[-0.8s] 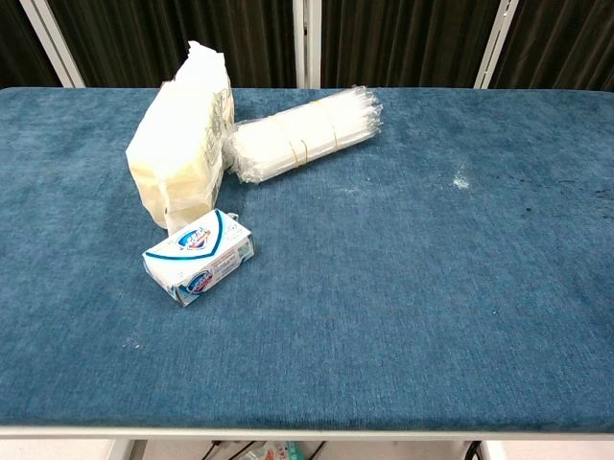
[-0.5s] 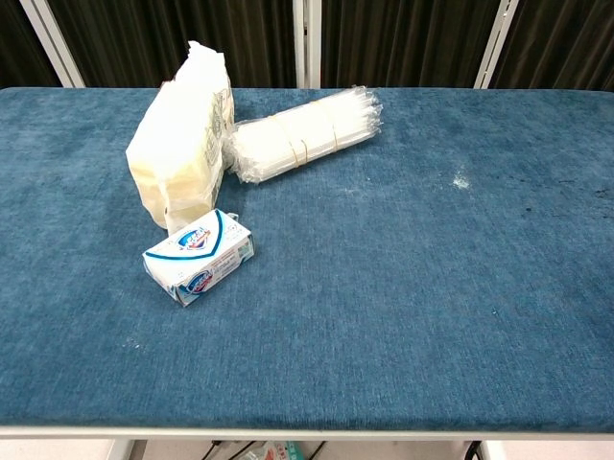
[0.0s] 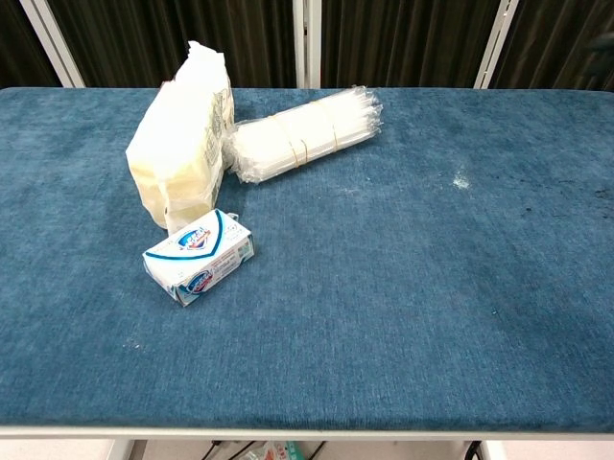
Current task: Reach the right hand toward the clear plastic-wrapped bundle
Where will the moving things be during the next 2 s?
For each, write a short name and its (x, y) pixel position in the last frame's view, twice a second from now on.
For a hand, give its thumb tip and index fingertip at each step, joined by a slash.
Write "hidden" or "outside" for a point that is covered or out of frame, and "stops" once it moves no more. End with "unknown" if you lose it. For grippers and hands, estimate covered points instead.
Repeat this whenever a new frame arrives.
clear plastic-wrapped bundle of straws: (303, 135) (303, 135) (306, 139) (309, 107) (403, 57)
right five-fingered robot hand: outside (365, 136)/(289, 57) (319, 162)/(258, 103) (299, 135)/(260, 82) (382, 94)/(367, 21)

